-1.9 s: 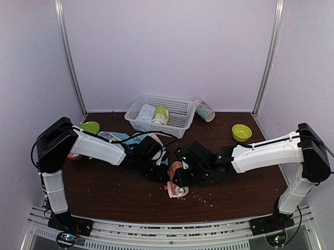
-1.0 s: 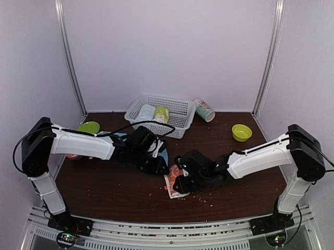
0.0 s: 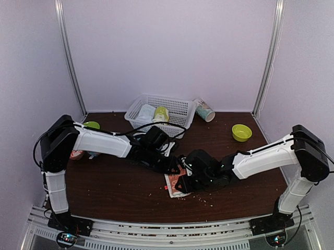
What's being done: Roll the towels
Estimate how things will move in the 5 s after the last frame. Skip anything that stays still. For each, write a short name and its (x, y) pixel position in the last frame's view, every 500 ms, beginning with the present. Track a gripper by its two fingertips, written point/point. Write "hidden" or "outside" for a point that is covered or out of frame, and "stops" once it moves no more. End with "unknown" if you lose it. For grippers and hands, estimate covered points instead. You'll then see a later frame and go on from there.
orange patterned towel: (177, 182) (175, 181) (173, 181) (173, 181) (173, 182) (173, 181) (171, 182) (166, 183) stops
robot's left gripper: (179, 173)/(179, 173) (173, 174)/(173, 174) (167, 174)/(171, 174) (165, 167)/(173, 168) (172, 168)/(178, 168) (173, 171)/(173, 171) (168, 173)/(168, 173) (163, 174)/(163, 174) (159, 171)/(164, 171) (163, 171)/(167, 172) (162, 175)/(162, 175)
robot's right gripper: (176, 188)/(182, 186) (179, 186)/(185, 185) (177, 192)/(183, 190) (178, 192)/(183, 190) (178, 192)/(183, 190) (177, 191)/(184, 189) (175, 177)/(184, 176) (166, 186)/(171, 185) (166, 191)/(171, 190) (167, 191)/(172, 190) (165, 185)/(175, 182)

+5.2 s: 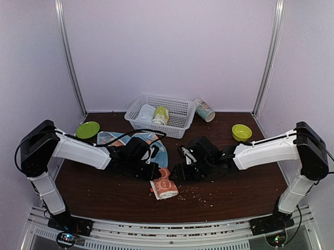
orange patterned towel: (164, 184) (163, 184) (162, 184) (160, 184) (161, 184) (160, 183) (159, 183) (158, 182) (162, 176) (168, 159) (185, 104)
robot's left gripper: (160, 176)/(160, 176) (159, 176)/(160, 176) (158, 177)/(159, 177) (148, 179)/(154, 180) (143, 184)/(145, 185) (149, 185)/(149, 185) (150, 186)/(150, 186) (151, 186)/(151, 186) (149, 185)/(150, 185) (140, 175)/(140, 175) (130, 165)/(131, 165)
robot's right gripper: (169, 178)/(180, 178) (165, 183)/(175, 185) (161, 186)/(166, 187) (163, 185)/(165, 186) (164, 185)/(168, 185) (158, 184)/(167, 185) (154, 183)/(165, 185) (151, 184)/(161, 186) (153, 185)/(154, 185) (166, 159)/(168, 159) (185, 95)/(187, 96)

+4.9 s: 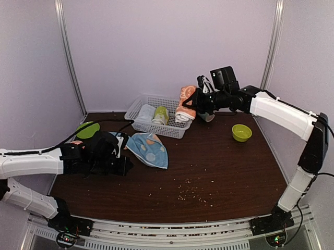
orange patterned towel: (186, 104) (178, 101) (179, 112) (183, 117) (186, 120) (190, 123) (183, 121) (183, 124) (184, 127) stops
white plastic basket: (160, 117) (160, 117) (160, 117) (164, 119) (168, 123) (172, 126) stops
rolled green towel: (161, 116) (161, 116) (161, 116) (164, 119) (168, 122) (172, 125) stops
rolled pale blue towel: (146, 114) (146, 114) (146, 114) (149, 116) (152, 119) (156, 122) stops
robot's right gripper: (184, 105)/(186, 106) (177, 99)/(179, 101) (179, 113)/(180, 114) (182, 120)/(184, 121) (188, 128)/(190, 129) (191, 125)/(192, 126) (183, 117)/(184, 118) (183, 121)/(184, 123) (185, 128)/(187, 129) (181, 126)/(190, 131) (181, 117)/(192, 123)

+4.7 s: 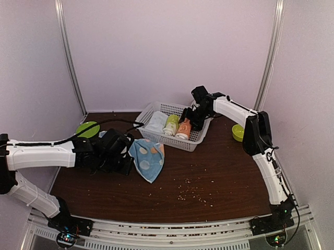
orange patterned towel: (184, 129) (185, 129) (186, 129) (187, 129) (189, 130) (191, 131) (192, 131) (192, 131) (188, 128) (182, 125) (180, 124)
white plastic basket: (172, 126) (172, 126) (172, 126) (172, 126) (172, 126) (172, 126) (172, 126) (172, 126) (168, 124) (163, 122) (161, 121)
rolled green towel: (171, 126) (172, 126) (172, 126) (172, 126) (172, 126) (172, 126) (172, 126) (172, 126) (168, 124) (163, 121) (161, 121)
rolled pale blue towel: (157, 122) (157, 122) (157, 122) (157, 122) (157, 122) (157, 122) (157, 122) (157, 122) (153, 121) (147, 120) (145, 119)
robot's left gripper: (131, 165)/(131, 165) (131, 165)/(131, 165) (131, 166)/(132, 166) (132, 166)/(132, 166) (132, 166)/(132, 166) (132, 165)/(132, 165) (129, 163)/(129, 163) (124, 157)/(124, 157) (122, 156)/(122, 156) (122, 157)/(122, 157) (119, 163)/(123, 163)
robot's right gripper: (180, 122)/(192, 129) (185, 117)/(191, 121) (187, 121)/(189, 122) (181, 118)/(187, 124) (186, 99)/(194, 105) (192, 111)/(199, 114) (188, 114)/(197, 117) (207, 119)/(215, 124) (201, 125)/(207, 129) (193, 119)/(198, 122) (187, 112)/(198, 119)

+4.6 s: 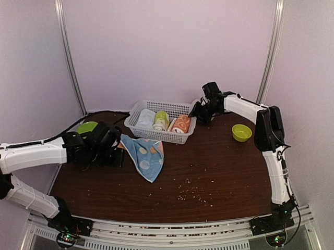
blue polka-dot towel: (135, 153) (135, 152) (134, 152) (134, 151) (134, 151) (136, 154) (145, 163) (159, 177) (160, 184) (162, 186) (162, 187)
robot's left gripper: (122, 158)/(122, 158) (118, 165)/(127, 166) (113, 160)/(122, 160) (92, 160)/(102, 159) (87, 162)/(97, 161) (84, 162)/(94, 161) (88, 163)/(99, 162) (113, 156)/(125, 156) (140, 153)/(153, 154) (158, 153)/(172, 156) (159, 155)/(168, 157)
robot's right gripper: (189, 116)/(195, 120) (192, 109)/(203, 117) (168, 140)/(178, 139) (142, 183)/(151, 176) (145, 183)/(153, 176) (156, 180)/(156, 180) (191, 183)/(191, 183) (211, 206)/(211, 206) (208, 234)/(208, 234) (207, 238)/(207, 238) (209, 237)/(209, 237)

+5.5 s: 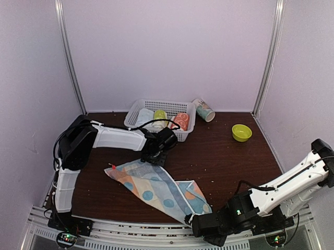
blue polka-dot towel: (159, 190) (157, 184) (160, 180) (163, 175) (165, 174) (164, 174) (164, 175) (164, 175) (162, 168) (164, 159) (169, 155)
robot's left gripper: (155, 160)/(155, 160) (138, 137)/(138, 137) (111, 129)/(112, 129) (109, 167)/(115, 166) (106, 176)/(121, 173) (94, 189)/(109, 183) (100, 192)/(114, 186) (107, 189)/(108, 188) (108, 172)/(109, 172) (93, 120)/(93, 120) (94, 131)/(94, 131)
robot's right gripper: (209, 235)/(209, 235) (211, 192)/(211, 192) (220, 143)/(220, 143) (218, 177)/(218, 177) (217, 178)/(217, 178) (218, 179)/(218, 179) (217, 180)/(217, 179) (217, 179)/(217, 179) (218, 174)/(218, 173) (233, 133)/(233, 133) (250, 130)/(250, 130)

